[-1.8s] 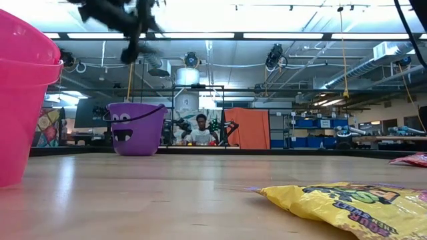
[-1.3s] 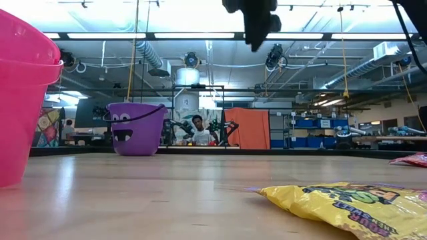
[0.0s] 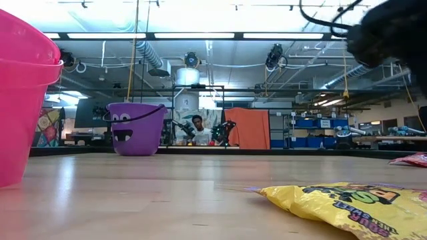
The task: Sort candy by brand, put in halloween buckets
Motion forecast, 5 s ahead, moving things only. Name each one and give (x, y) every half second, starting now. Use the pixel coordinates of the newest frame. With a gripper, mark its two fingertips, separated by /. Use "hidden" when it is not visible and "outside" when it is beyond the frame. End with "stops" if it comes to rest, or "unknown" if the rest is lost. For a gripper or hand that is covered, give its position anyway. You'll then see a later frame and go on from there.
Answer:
robot's right gripper: outside outside outside outside (340, 72)/(340, 72) outside outside outside outside outside outside

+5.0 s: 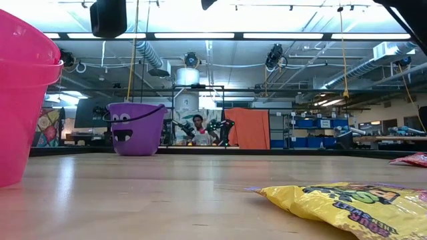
red candy packet: (414, 160) (414, 160) (414, 160) (414, 160) (414, 160) (414, 160) (414, 160) (414, 160) (413, 160) (412, 160) (372, 141)
robot's right gripper: outside outside outside outside (255, 8)/(266, 21) (335, 104)/(345, 108) (367, 99)/(381, 108) (404, 124)/(420, 127) (420, 154)/outside outside (420, 168)/(421, 168)

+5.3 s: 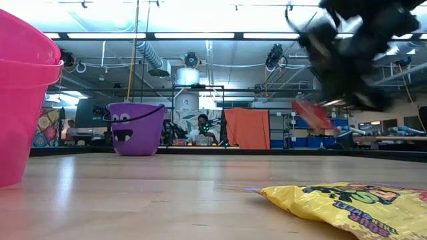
red candy packet: (312, 115) hidden hidden hidden (124, 40) (155, 75) (142, 83) hidden hidden hidden hidden
robot's right gripper: (316, 114)/(316, 114) outside outside outside (122, 28)/(122, 29) (157, 75)/(157, 76) (136, 80)/(136, 80) (134, 74)/(138, 82) (137, 36)/(142, 52) outside outside

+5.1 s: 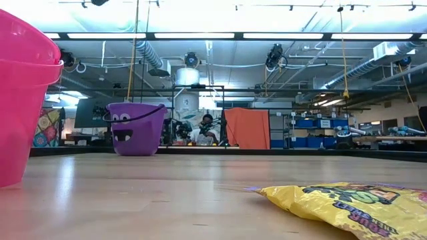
yellow Sour Patch Kids packet: (360, 209) (360, 209) (360, 209) (356, 211) (348, 213) (338, 198) (302, 96) hidden hidden hidden hidden
robot's right gripper: outside outside (377, 21)/(426, 75) (372, 169)/(403, 190) (345, 180)/(376, 202) (358, 218)/(364, 222) (292, 114)/(293, 114) outside outside outside outside

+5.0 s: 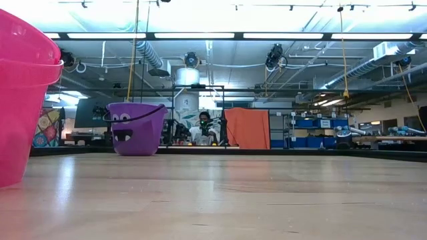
robot's left gripper: outside outside outside outside outside outside outside (146, 0)/outside outside (76, 7)/outside (90, 48)/(92, 36)

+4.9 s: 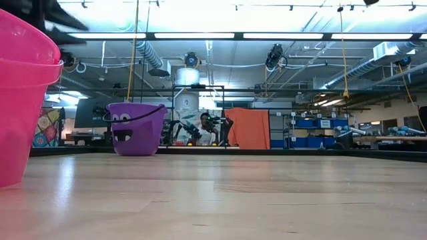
robot's left gripper: (88, 41)/(89, 29) (93, 81)/(96, 71) (97, 85)/(99, 80) (102, 99)/(106, 91) (105, 99)/(111, 93) (110, 94)/(115, 85) (118, 71)/(119, 63) (120, 79)/(118, 69) stops
robot's right gripper: outside outside (349, 6)/(342, 20) (344, 13)/(337, 26) (329, 19)/(324, 28) (326, 34)/(321, 43) (323, 39)/(319, 48) (324, 38)/(320, 47) (325, 41)/(320, 48) (317, 65)/(316, 73) (319, 93)/(320, 98)

